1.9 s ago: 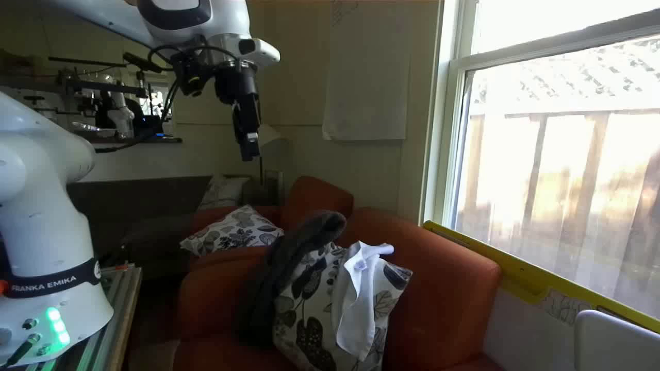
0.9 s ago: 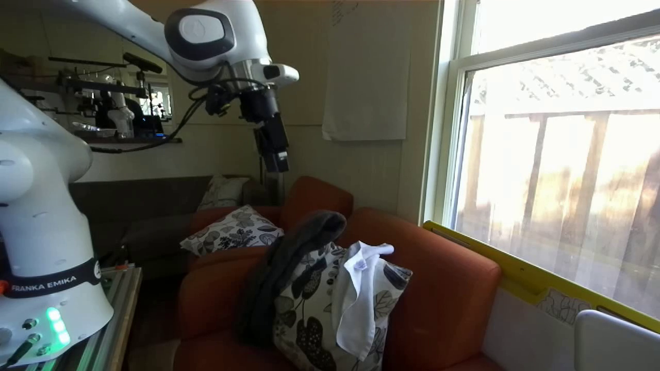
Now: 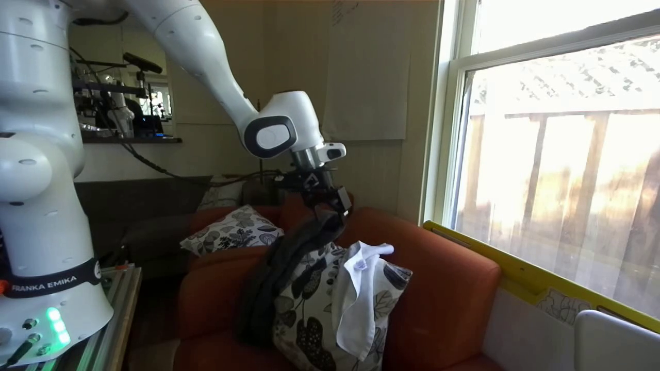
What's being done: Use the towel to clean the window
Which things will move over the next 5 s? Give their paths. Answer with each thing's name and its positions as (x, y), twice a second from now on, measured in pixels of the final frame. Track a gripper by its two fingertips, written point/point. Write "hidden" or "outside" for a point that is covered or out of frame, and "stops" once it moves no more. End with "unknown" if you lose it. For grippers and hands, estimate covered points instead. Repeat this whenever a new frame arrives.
white towel: (360, 297) (360, 297) (360, 297) (360, 296) (379, 265) (403, 227) (427, 188) (426, 187) (449, 180) (475, 170) (483, 172)
gripper: (345, 223)/(322, 220) (353, 246)/(327, 242) (363, 260)/(338, 259) (362, 268)/(350, 267) (359, 264)/(357, 264) (390, 196)/(388, 196) (419, 135)/(418, 135) (423, 139)/(421, 139) (452, 135)/(450, 135) (480, 122)/(478, 121) (473, 127)/(471, 126)

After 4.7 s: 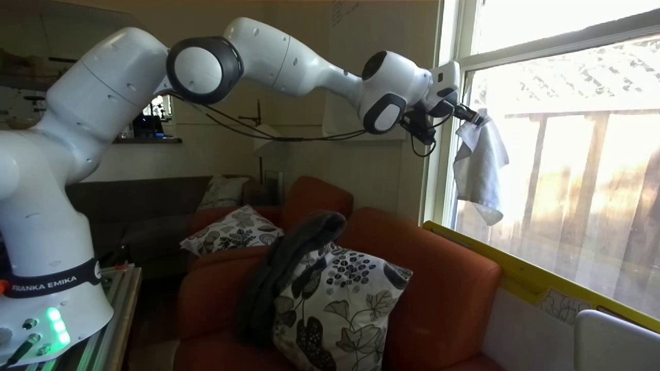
white towel: (482, 167) (484, 174) (487, 182) (490, 189) (489, 190) (488, 191) (485, 192) (479, 194) (473, 196) (497, 188) (466, 175)
gripper: (480, 121)/(478, 120) (470, 134)/(468, 133) (482, 159)/(481, 159) (496, 137)/(494, 136) (469, 124)/(467, 123) (482, 154)/(480, 153) (495, 135)/(493, 135) (466, 121)/(464, 120) (481, 149)/(479, 149) (501, 140)/(499, 139) (466, 132)/(464, 131)

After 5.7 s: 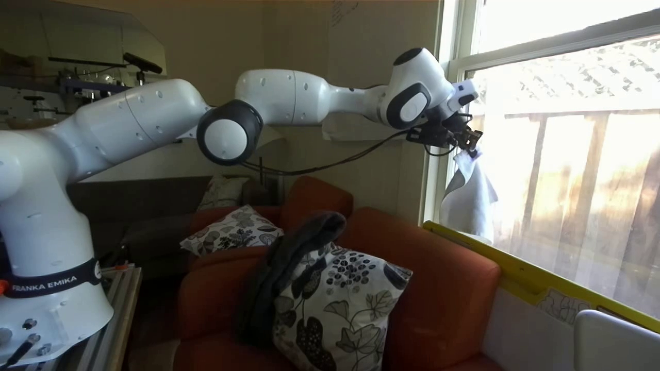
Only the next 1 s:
white towel: (470, 199) (454, 205) (439, 210)
gripper: (474, 154)/(472, 154) (469, 138)/(467, 138) (444, 174)/(442, 174)

